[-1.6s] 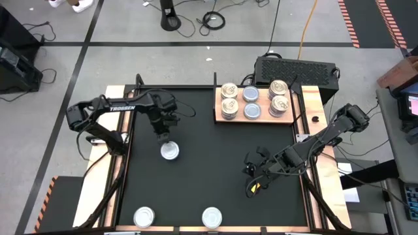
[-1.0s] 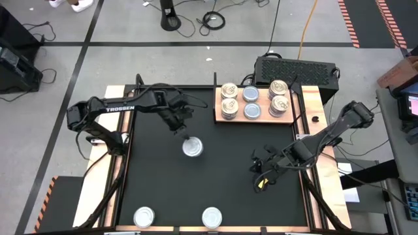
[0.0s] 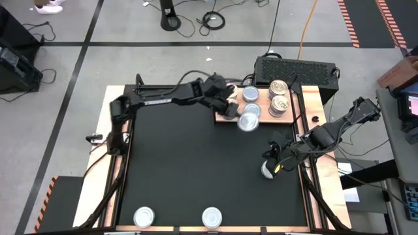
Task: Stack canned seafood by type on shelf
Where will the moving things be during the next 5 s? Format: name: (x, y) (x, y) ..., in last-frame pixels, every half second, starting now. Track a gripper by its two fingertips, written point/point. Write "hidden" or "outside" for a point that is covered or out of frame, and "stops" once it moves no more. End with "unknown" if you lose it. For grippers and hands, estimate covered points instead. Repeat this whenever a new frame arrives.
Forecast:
silver can with blue label: (248, 121) (254, 104) (256, 90) (253, 85) (252, 86) (252, 87) (251, 88) stops
robot's left gripper: (240, 115)/(240, 115) (255, 97)/(255, 97) (248, 83)/(248, 83) (246, 79)/(246, 79) (244, 77)/(244, 77) (244, 79)/(244, 79) (244, 83)/(244, 83) (244, 84)/(244, 84) (244, 84)/(244, 84) (244, 83)/(245, 84) (248, 71)/(248, 72)
robot's right gripper: (262, 156)/(262, 156) (263, 155)/(263, 155) (264, 156)/(264, 156) (264, 156)/(264, 156) (262, 153)/(262, 153) (261, 151)/(261, 151) (260, 145)/(260, 145) stops

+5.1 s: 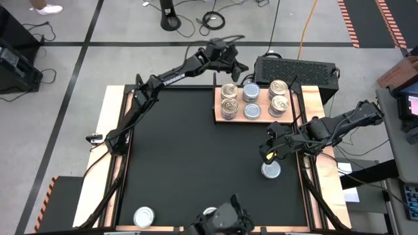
silver can with green label: (144, 217) (144, 217) (144, 217) (144, 217) (144, 217) (144, 217) (144, 217) (146, 217) (157, 212) (190, 192) (215, 168)
robot's left gripper: (248, 68)/(248, 69) (234, 89)/(234, 89) (195, 148)/(195, 148) (149, 192)/(149, 193) (146, 203)/(145, 206) (156, 203)/(152, 213) (151, 206)/(146, 215) (148, 210)/(146, 213) (156, 204)/(156, 204) (186, 186)/(186, 186) (213, 158)/(213, 158)
robot's right gripper: (260, 146)/(260, 146) (255, 152)/(255, 152) (246, 171)/(246, 171) (227, 189)/(227, 189) (221, 196)/(221, 196) (223, 201)/(223, 201) (225, 205)/(225, 205) (226, 205)/(226, 205) (230, 206)/(230, 206) (249, 184)/(249, 184) (263, 149)/(263, 149)

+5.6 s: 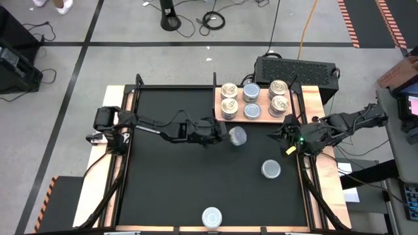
silver can with green label: (238, 136) (250, 129) (251, 128) (250, 129) (248, 129) (248, 129) (248, 129) (248, 129) (248, 129) (248, 129) (249, 123)
robot's left gripper: (230, 137)/(230, 137) (248, 134)/(248, 134) (251, 136)/(252, 137) (260, 120)/(262, 130) (243, 115)/(245, 126) (194, 106)/(199, 117) (177, 110)/(183, 119) (180, 106)/(186, 115) (179, 103)/(185, 112) stops
robot's right gripper: (267, 135)/(267, 135) (272, 136)/(272, 136) (276, 138)/(276, 138) (276, 140)/(276, 140) (269, 139)/(269, 139) (257, 139)/(257, 136) (251, 135)/(251, 126) (249, 132)/(247, 121) (251, 132)/(249, 121) (249, 131)/(247, 123) (250, 126)/(250, 120)

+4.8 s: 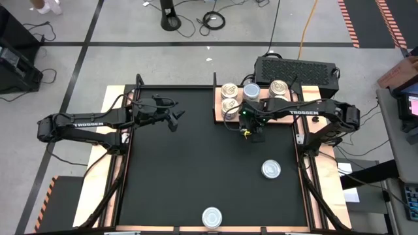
silver can with green label: (248, 129) (250, 114) (251, 104) (251, 103) (251, 103) (251, 105) (251, 106) (248, 106) (245, 104) stops
robot's left gripper: (179, 103)/(185, 112) (179, 103)/(185, 112) (179, 102)/(185, 111) (178, 101)/(184, 109) (177, 100)/(184, 108) (177, 100)/(184, 108) (177, 100)/(184, 108) (177, 100)/(184, 108) (177, 100)/(184, 108) (180, 101)/(186, 109) (199, 99)/(204, 110)
robot's right gripper: (249, 129)/(248, 124) (255, 109)/(256, 103) (252, 88)/(253, 83) (252, 88)/(253, 82) (253, 89)/(254, 84) (252, 93)/(253, 84) (251, 93)/(252, 85) (252, 95)/(254, 86) (252, 95)/(254, 89) (254, 100)/(256, 93) (251, 114)/(254, 109)

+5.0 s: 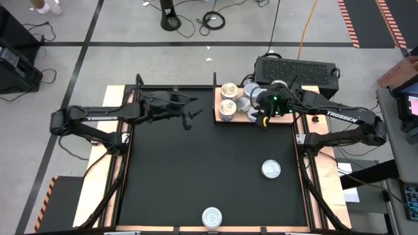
robot's left gripper: (199, 99)/(204, 110) (210, 97)/(214, 109) (207, 97)/(210, 109) (191, 97)/(195, 107) (188, 98)/(192, 108) (188, 97)/(192, 107) (187, 95)/(192, 106) (186, 93)/(191, 104) (186, 92)/(191, 102) (196, 94)/(201, 103) (226, 92)/(232, 100)
robot's right gripper: (251, 114)/(254, 109) (245, 116)/(245, 109) (243, 118)/(242, 106) (242, 120)/(242, 108) (242, 122)/(240, 110) (240, 119)/(237, 108) (242, 116)/(237, 106) (242, 114)/(238, 103) (243, 112)/(239, 101) (254, 109)/(258, 96) (262, 112)/(270, 100)

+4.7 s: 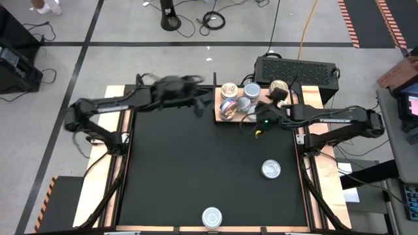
gold pull-tab can: (229, 107) (229, 107) (229, 107) (229, 107) (229, 107) (229, 107) (231, 99) (212, 91) (194, 90) (199, 95) (205, 100)
robot's left gripper: (209, 92)/(214, 100) (227, 93)/(234, 100) (227, 95)/(233, 102) (227, 99)/(233, 106) (225, 100)/(231, 107) (226, 100)/(230, 107) (228, 91)/(233, 97) (209, 80)/(213, 84) (182, 90)/(185, 92) (189, 104)/(191, 102) (200, 103)/(200, 100)
robot's right gripper: (259, 108)/(266, 96) (265, 113)/(273, 101) (269, 112)/(277, 100) (269, 112)/(277, 100) (269, 112)/(277, 100) (269, 112)/(277, 100) (269, 112)/(278, 100) (268, 112)/(277, 101) (268, 114)/(276, 102) stops

